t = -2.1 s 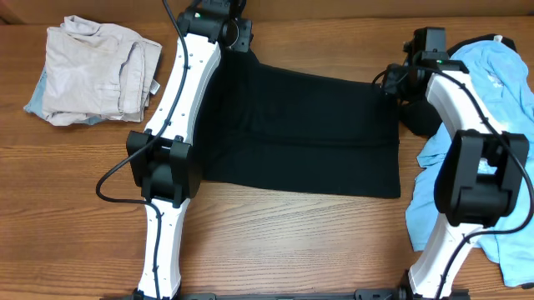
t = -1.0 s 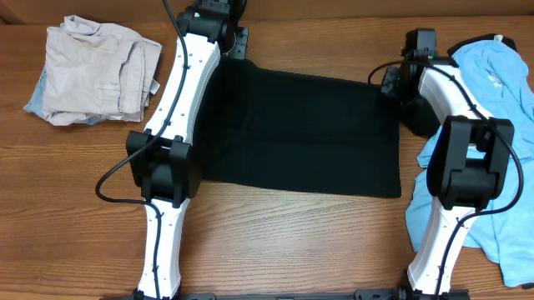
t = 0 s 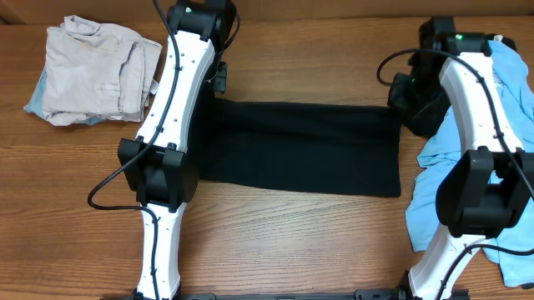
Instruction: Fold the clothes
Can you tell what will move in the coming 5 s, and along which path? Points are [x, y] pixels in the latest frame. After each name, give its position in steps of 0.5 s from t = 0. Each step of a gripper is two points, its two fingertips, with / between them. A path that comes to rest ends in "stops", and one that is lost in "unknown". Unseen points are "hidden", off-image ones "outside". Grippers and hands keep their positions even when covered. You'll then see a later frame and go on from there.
black garment with white label: [273, 143] [264, 150] [260, 153] [260, 153] [260, 153] [261, 154] [260, 154] [256, 153] [253, 152] stops
robot's left gripper: [195, 94]/[196, 94] [194, 126]/[194, 126] [167, 155]/[206, 163] [161, 104]/[203, 107] [135, 62]/[186, 60] [133, 62]/[185, 60] [133, 61]/[185, 59] [133, 61]/[185, 59] [133, 61]/[185, 59] [134, 61]/[185, 59] [158, 74]/[204, 75]
robot's right gripper: [395, 115]/[395, 115] [389, 152]/[389, 152] [375, 153]/[401, 164] [371, 150]/[408, 163] [367, 159]/[402, 171] [385, 170]/[386, 171] [411, 144]/[412, 144] [351, 130]/[351, 130] [293, 133]/[294, 133] [262, 148]/[272, 148] [295, 142]/[307, 143]

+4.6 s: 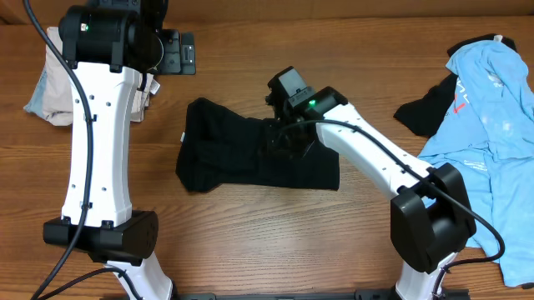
black garment with white label: [251, 152] [251, 152] [251, 152] [251, 152] [252, 152] [252, 153] [248, 148] [259, 144] [278, 145] [295, 149] [303, 146]
robot's left gripper: [134, 61]/[185, 59] [163, 83]/[206, 83] [176, 122]/[212, 122] [176, 148]/[211, 149] [194, 147]/[199, 147] [196, 146]/[196, 146] [189, 132]/[189, 132] [217, 119]/[218, 119] [294, 130]/[294, 130] [306, 127]/[306, 127] [335, 133]/[360, 143]
robot's right gripper: [264, 147]/[275, 147] [302, 140]/[319, 142] [315, 136]/[340, 139] [318, 136]/[342, 138] [321, 136]/[341, 138] [329, 137]/[329, 137] [321, 155]/[321, 155] [319, 158]/[319, 158] [319, 158]/[319, 158] [341, 126]/[341, 126] [407, 90]/[414, 93]

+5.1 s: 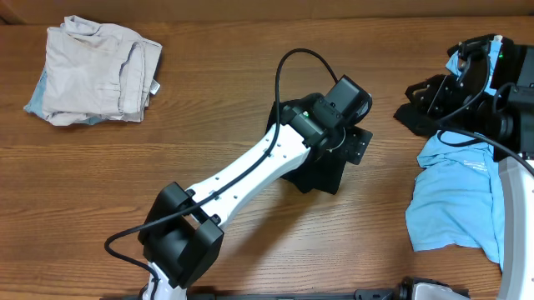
robot's left gripper: [332, 133]/[362, 145] [253, 90]/[295, 92] [246, 101]/[288, 105] [245, 101]/[287, 106] [237, 99]/[279, 104] [234, 97]/[276, 102] [235, 93]/[278, 98] [236, 102]/[277, 107] [237, 106]/[278, 111] stops
robot's right gripper: [406, 94]/[415, 98] [376, 118]/[389, 124] [346, 153]/[361, 158] [331, 170]/[345, 175] [333, 164]/[348, 168] [333, 164]/[349, 168] [331, 168]/[348, 173] [312, 171]/[328, 174] [311, 169]/[320, 171] [347, 174]/[347, 174] [349, 185]/[362, 192]

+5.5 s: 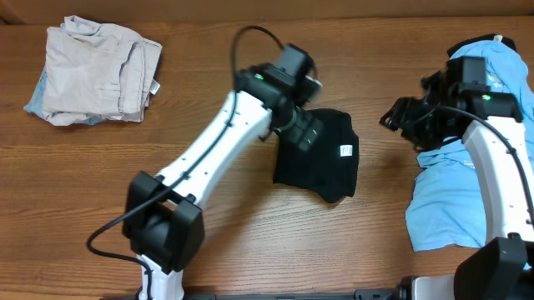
black garment with white label: [318, 153] [313, 153] [307, 138] [297, 123] [295, 122] [295, 122] [293, 118] [266, 88] [246, 67] hidden [42, 54]
robot's left gripper: [276, 120]/[311, 139] [279, 162]/[305, 188] [242, 109]/[265, 138] [279, 96]/[302, 127] [302, 121]/[320, 152] [301, 127]/[318, 157] [303, 134]/[306, 140] [286, 124]/[287, 125] [200, 36]/[202, 37] outside [29, 41]/[31, 41]
robot's right gripper: [381, 122]/[402, 134] [387, 121]/[408, 133] stops

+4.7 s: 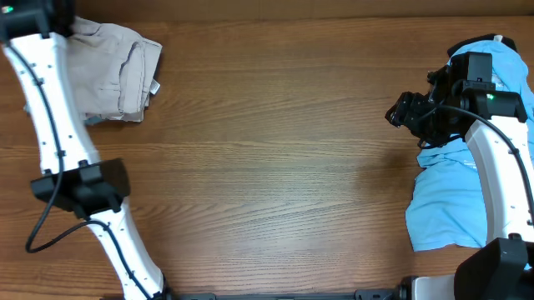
black garment with white label: hidden [42, 54] [99, 62] stops
robot's left gripper: [31, 4]/[34, 4] [52, 54]/[55, 54] [110, 51]/[148, 57] [116, 58]/[157, 61] [132, 45]/[180, 48] [149, 67]/[196, 68] stops
robot's right gripper: [387, 116]/[412, 130] [387, 118]/[412, 132] [387, 117]/[412, 130] [388, 117]/[414, 130] [400, 100]/[440, 117] [422, 108]/[469, 126] [419, 131]/[467, 150] [423, 132]/[471, 151] [413, 87]/[462, 96] [376, 162]/[415, 161] [371, 172]/[409, 168]

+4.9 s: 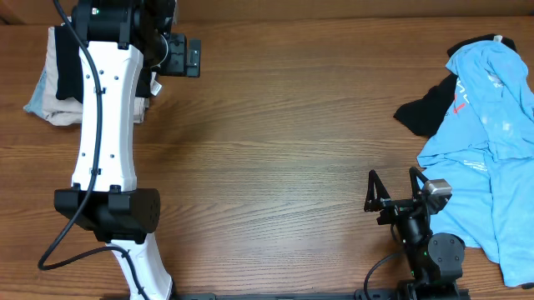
robot's left gripper: [149, 67]/[196, 67] [149, 67]/[196, 67] [149, 67]/[196, 67] [157, 79]/[203, 81] [133, 97]/[186, 99] [126, 146]/[178, 147] [132, 169]/[180, 168] [141, 177]/[186, 177] stops

